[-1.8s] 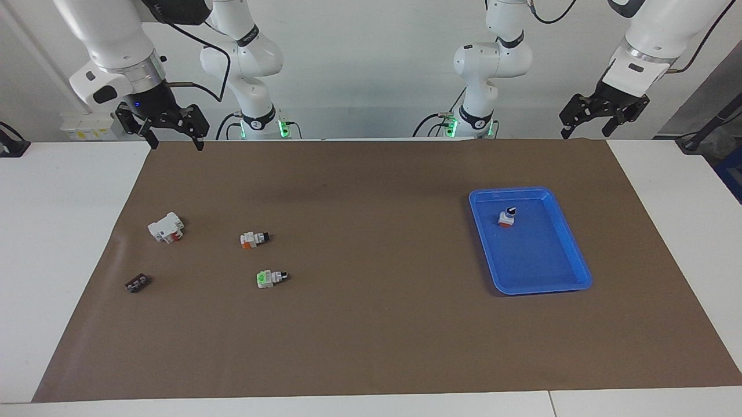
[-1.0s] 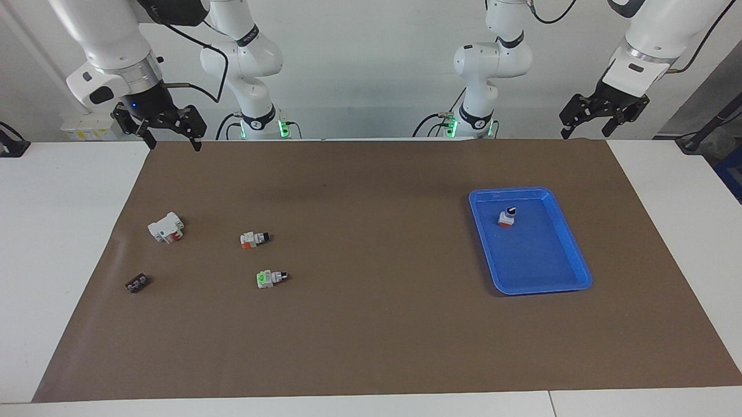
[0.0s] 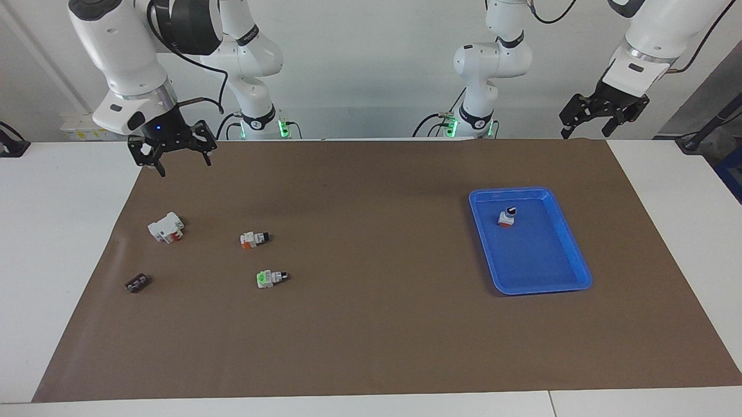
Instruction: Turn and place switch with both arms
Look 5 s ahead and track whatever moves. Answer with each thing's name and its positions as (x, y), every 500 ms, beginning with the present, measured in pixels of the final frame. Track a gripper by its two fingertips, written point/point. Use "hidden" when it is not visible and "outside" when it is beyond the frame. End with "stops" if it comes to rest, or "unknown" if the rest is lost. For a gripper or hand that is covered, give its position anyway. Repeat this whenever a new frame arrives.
white and orange switch with black knob: (254, 240) (254, 240) (254, 240) (254, 240) (254, 240) (257, 237) (280, 226) (350, 192) (401, 155) (420, 142) (424, 140)
robot's left gripper: (567, 134)/(606, 132) (567, 134)/(606, 132) (567, 134)/(606, 132) (567, 134)/(605, 132) (566, 135)/(605, 132) (566, 135)/(604, 132) (563, 134)/(602, 132) (563, 133)/(602, 131) (536, 132)/(554, 133) (503, 130)/(510, 131) (465, 125)/(471, 127)
robot's right gripper: (164, 173)/(207, 164) (213, 216)/(235, 191) (248, 233)/(251, 208) (253, 247)/(251, 224) (252, 253)/(250, 233) (253, 247)/(252, 239) (286, 234)/(283, 226) (356, 202)/(354, 194) (400, 166)/(399, 157) (421, 152)/(420, 143) (423, 150)/(423, 142)

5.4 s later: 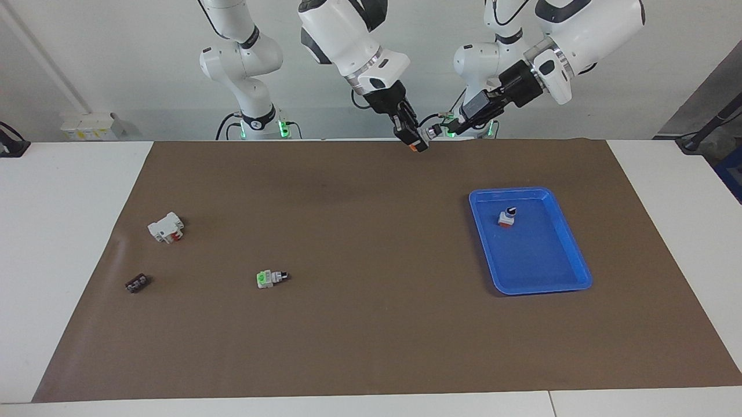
robot's left gripper: (451, 129)/(456, 131) (441, 127)/(447, 129) (437, 127)/(441, 129) (436, 129)/(439, 129) (435, 131)/(438, 132) (436, 133)/(437, 133) (435, 133)/(436, 133) (431, 133)/(432, 133) stops

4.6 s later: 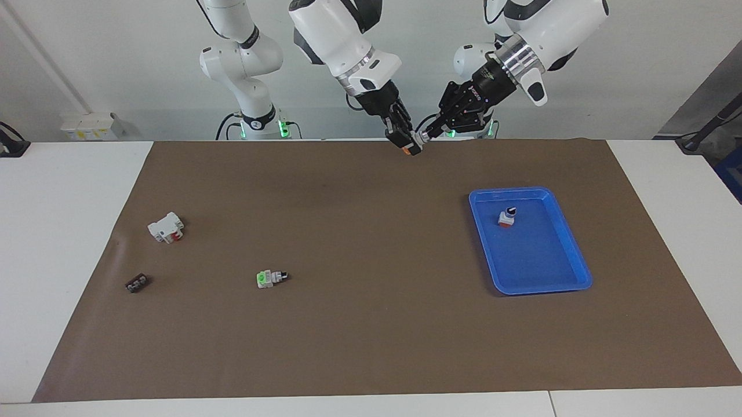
white and orange switch with black knob: (416, 142) (416, 143) (416, 144) (415, 145) (415, 148) (427, 156) (467, 176) (505, 186) (523, 194) (529, 211) (532, 216)
robot's left gripper: (432, 134)/(431, 131) (432, 135)/(430, 131) (432, 136)/(430, 132) (428, 136)/(425, 132) (429, 138)/(427, 134) (441, 152)/(439, 149) (477, 169)/(475, 166) (520, 178)/(519, 176) (534, 190)/(534, 188) (539, 209)/(539, 207) (549, 217)/(548, 202)
robot's right gripper: (418, 153)/(417, 144) (417, 154)/(417, 145) (417, 154)/(417, 146) (422, 152)/(422, 131) (416, 154)/(418, 129) (416, 154)/(417, 130) (382, 174)/(390, 147) (279, 218)/(304, 191) (236, 218)/(275, 201) (166, 183)/(214, 177) (164, 144)/(209, 146)

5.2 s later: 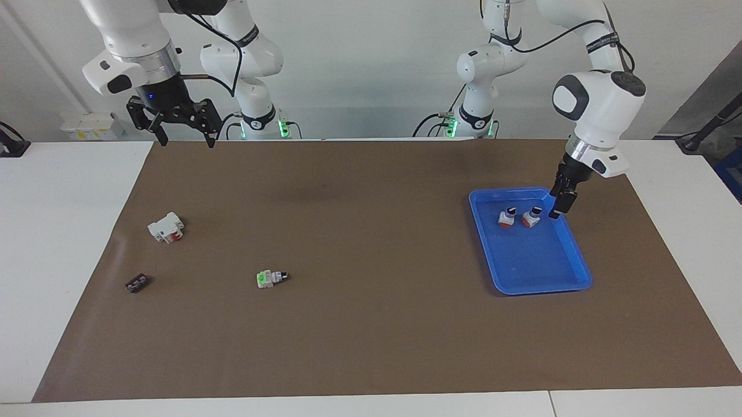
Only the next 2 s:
robot's left gripper: (554, 216)/(555, 196) (551, 204)/(566, 188) (561, 189)/(594, 185) (565, 152)/(608, 151) (558, 131)/(599, 132)

